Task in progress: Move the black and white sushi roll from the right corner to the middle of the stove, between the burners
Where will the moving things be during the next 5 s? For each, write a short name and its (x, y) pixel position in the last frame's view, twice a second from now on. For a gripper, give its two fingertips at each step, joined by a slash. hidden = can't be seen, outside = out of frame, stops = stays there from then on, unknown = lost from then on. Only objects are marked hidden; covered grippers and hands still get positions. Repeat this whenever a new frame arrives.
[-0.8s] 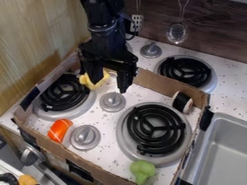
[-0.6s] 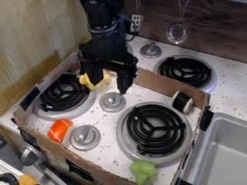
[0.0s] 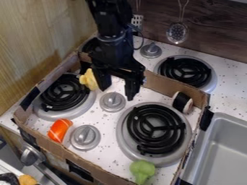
black and white sushi roll: (182, 102) (182, 102) (184, 103) (184, 104) (185, 104) (186, 104) (185, 104) (179, 102) (155, 93) (129, 85) (108, 89)
black robot gripper: (104, 90)/(130, 100) (131, 94)/(153, 103) (147, 93)/(168, 103) (155, 97)/(176, 106) (163, 101)/(184, 110) (170, 104)/(191, 113) (173, 106)/(194, 114) (167, 104)/(187, 112) (144, 97)/(165, 105) (117, 89)/(140, 97) (97, 93)/(118, 100)

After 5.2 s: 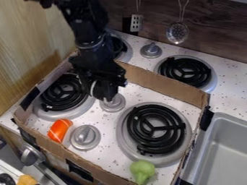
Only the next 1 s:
black and white sushi roll: (100, 90) (101, 102) (105, 114)
black robot gripper: (89, 94)/(109, 101) (89, 105)/(109, 112) (94, 118)/(115, 123)

